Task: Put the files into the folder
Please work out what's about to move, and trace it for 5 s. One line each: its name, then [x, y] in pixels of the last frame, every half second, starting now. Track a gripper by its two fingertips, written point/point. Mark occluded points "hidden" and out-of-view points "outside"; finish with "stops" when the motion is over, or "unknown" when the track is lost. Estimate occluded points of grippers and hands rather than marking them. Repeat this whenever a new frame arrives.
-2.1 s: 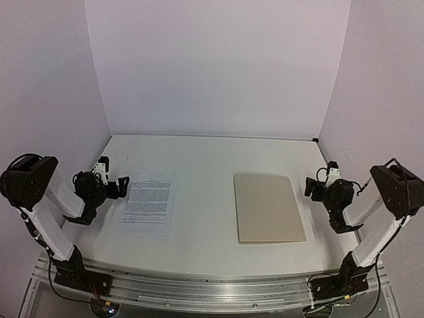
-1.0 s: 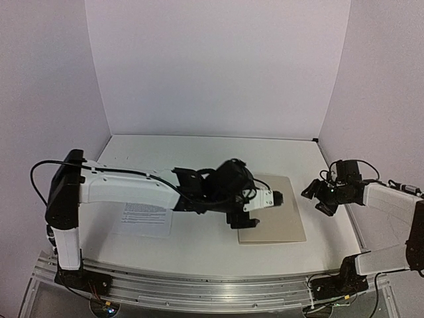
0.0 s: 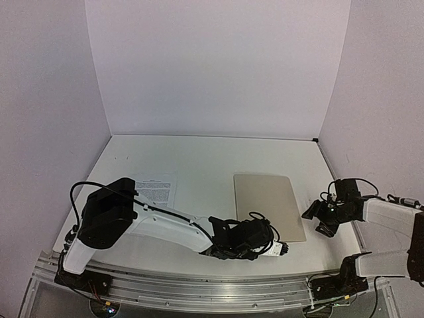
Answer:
tan folder with metal clip: [268, 209] [268, 209] [268, 206] [269, 204] [269, 201] [270, 199] [289, 186] [286, 196] [273, 207] [261, 214] [258, 214]
robot's left gripper: [260, 228]/[256, 245] [261, 229]/[257, 243] [260, 230]/[255, 243] [257, 224]/[256, 226] [258, 219]/[258, 219] [259, 218]/[259, 218] [258, 218]/[255, 244] [206, 183]/[216, 194] [177, 178]/[189, 183] [168, 180]/[182, 184] [164, 186]/[176, 192]
robot's right gripper: [303, 215]/[317, 228] [303, 214]/[316, 227] [302, 214]/[315, 227] [300, 211]/[314, 224] [294, 205]/[308, 223] [294, 207]/[300, 220] [307, 183]/[307, 183] [279, 170]/[279, 170] [228, 190]/[228, 190] [183, 217]/[204, 214] [240, 193]/[266, 196]

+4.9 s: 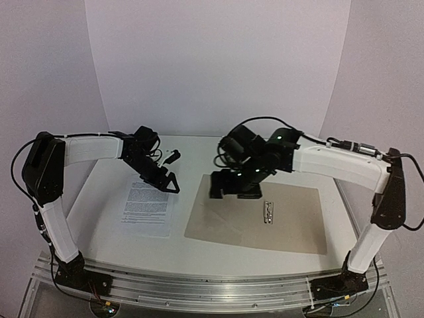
tan folder with metal clip: [258, 214] [258, 214] [248, 213] [244, 212] [243, 209] stops
robot's left gripper: [165, 186]/[178, 191] [158, 186]/[171, 193] [155, 186]/[168, 194] [155, 186]/[167, 194] [153, 188]/[165, 196] [133, 185]/[150, 191] [110, 192]/[126, 192] [115, 199]/[128, 198] stops
robot's right gripper: [210, 196]/[237, 196] [257, 212]/[277, 212] [253, 205]/[262, 204] [249, 204]/[258, 205] [248, 200]/[257, 201] [234, 179]/[249, 181] [170, 178]/[183, 182] [171, 193]/[180, 197] [165, 194]/[172, 198] [161, 192]/[166, 195] [157, 194]/[162, 199]

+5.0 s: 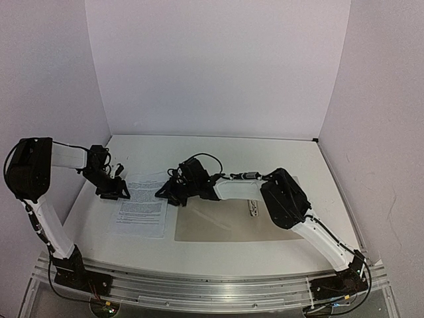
white printed sheet with title: [142, 205] [141, 202] [205, 165] [247, 172] [258, 184] [255, 187] [251, 191] [247, 194] [243, 199] [239, 205] [238, 207]
robot's left gripper: [118, 198]/[129, 197] [117, 193]/[130, 192] [124, 141]/[137, 144] [178, 187]/[183, 208] [183, 210]/[182, 232] [186, 211]/[185, 233] [192, 207]/[192, 228] [190, 209]/[189, 230] [178, 211]/[178, 225] [172, 215]/[171, 227] [175, 216]/[174, 228]
robot's right gripper: [156, 196]/[160, 199] [157, 196]/[157, 196] [216, 132]/[216, 132] [264, 170]/[264, 170] [269, 175]/[269, 175] [266, 181]/[267, 181] [264, 175]/[264, 175] [260, 183]/[260, 183] [257, 188]/[257, 188] [255, 193]/[255, 193] [248, 196]/[251, 197]

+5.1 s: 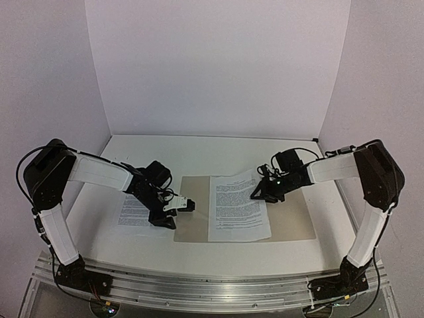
white printed sheet with title: [238, 207] [237, 205] [234, 202] [223, 203] [213, 205] [209, 208] [208, 211] stops
robot's right gripper: [251, 197]/[256, 199] [253, 199]/[253, 199] [251, 196]/[251, 196] [240, 196]/[240, 196] [230, 196]/[230, 196] [226, 200]/[226, 200] [224, 204]/[224, 204] [227, 205]/[228, 206] [226, 204]/[232, 207] [230, 211]/[235, 213] [231, 216]/[232, 216]

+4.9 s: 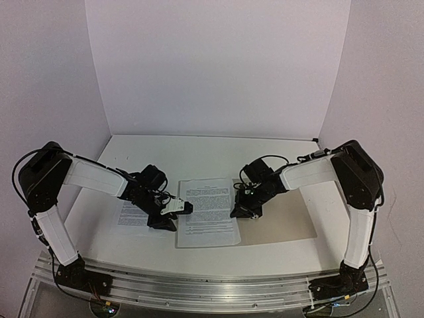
white printed sheet with title: [207, 213] [207, 213] [207, 213] [207, 213] [207, 213] [207, 213] [207, 213] [206, 213] [202, 213] [198, 215] [198, 215]
robot's left gripper: [176, 219]/[175, 230] [177, 219]/[176, 229] [177, 219]/[176, 229] [177, 218]/[176, 229] [177, 218]/[176, 229] [176, 218]/[175, 229] [174, 216]/[173, 227] [190, 200]/[190, 212] [201, 202]/[202, 213] [215, 207]/[217, 218] [229, 205]/[233, 214]
robot's right gripper: [232, 216]/[232, 216] [229, 216]/[229, 216] [227, 212]/[233, 215] [234, 216]/[236, 217] [235, 218]/[235, 218] [234, 216]/[238, 218] [241, 198]/[249, 202] [253, 209]/[260, 211] [248, 210]/[254, 213] [246, 212]/[252, 215] [248, 207]/[253, 209]

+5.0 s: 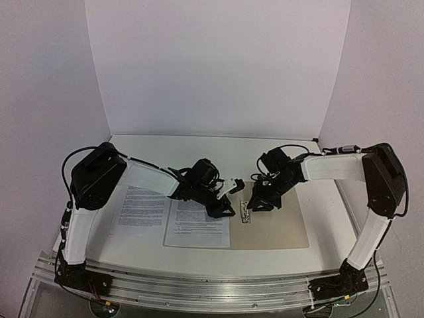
white printed sheet with title: [198, 215] [198, 215] [200, 217] [200, 218] [201, 218] [201, 219] [201, 219] [200, 218] [197, 214] [194, 211] [191, 209]
robot's left gripper: [229, 205]/[233, 214] [225, 192]/[229, 201] [222, 201]/[226, 210] [223, 201]/[226, 211] [224, 200]/[228, 210] [231, 205]/[235, 214] [239, 192]/[244, 196] [232, 201]/[240, 201] [234, 202]/[239, 201] [233, 201]/[237, 200] [233, 200]/[234, 200]
robot's right gripper: [248, 207]/[253, 209] [253, 209]/[259, 211] [251, 209]/[256, 211] [250, 207]/[255, 210] [248, 203]/[254, 206] [247, 216]/[251, 219] [245, 221]/[248, 223] [244, 221]/[246, 222] [241, 220]/[242, 221] [236, 219]/[237, 219] [234, 219]/[235, 219]

